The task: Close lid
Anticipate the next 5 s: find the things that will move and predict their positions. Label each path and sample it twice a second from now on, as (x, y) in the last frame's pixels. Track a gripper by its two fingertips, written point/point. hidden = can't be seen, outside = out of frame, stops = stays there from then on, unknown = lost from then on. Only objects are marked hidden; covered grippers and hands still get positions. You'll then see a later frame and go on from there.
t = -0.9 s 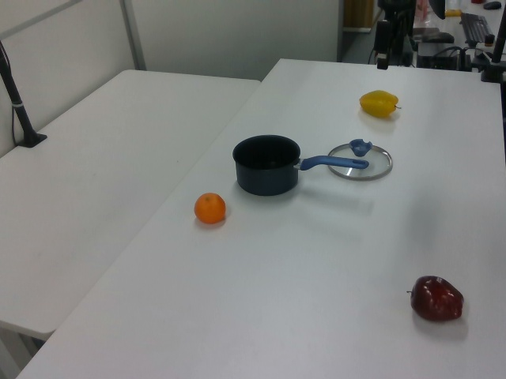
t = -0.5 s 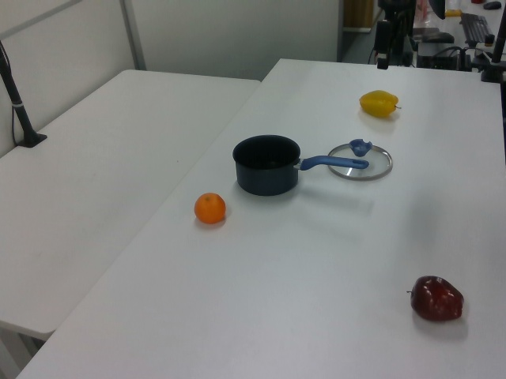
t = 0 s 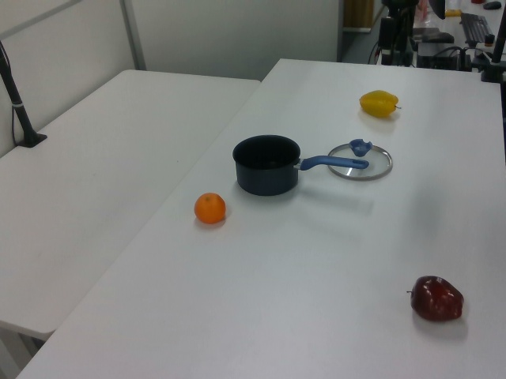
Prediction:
glass lid with blue knob: (360, 159) (360, 159) (360, 160) (359, 160) (358, 160) (353, 146) (346, 110) (305, 105) (278, 124) (266, 139) (265, 144)
gripper: (401, 51)/(387, 65) (397, 87)/(385, 101) (385, 121)/(373, 136) (369, 140)/(359, 156) (367, 146)/(358, 157) (363, 135)/(353, 144) (354, 95)/(343, 103) (309, 87)/(300, 96) (278, 107)/(271, 117) (274, 124)/(267, 135) (272, 129)/(266, 140)

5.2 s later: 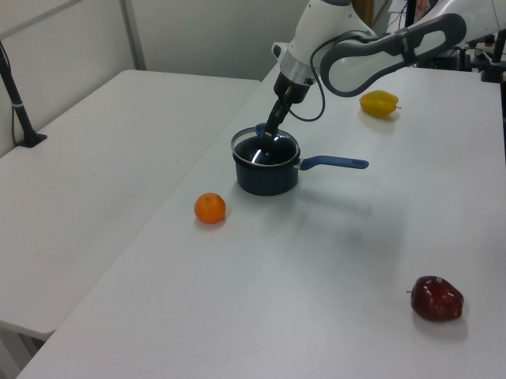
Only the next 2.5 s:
gripper: (272, 130)/(266, 141) (273, 132)/(267, 143) (276, 133)/(267, 149) (279, 126)/(268, 143) (338, 97)/(329, 114) (400, 55)/(390, 70)

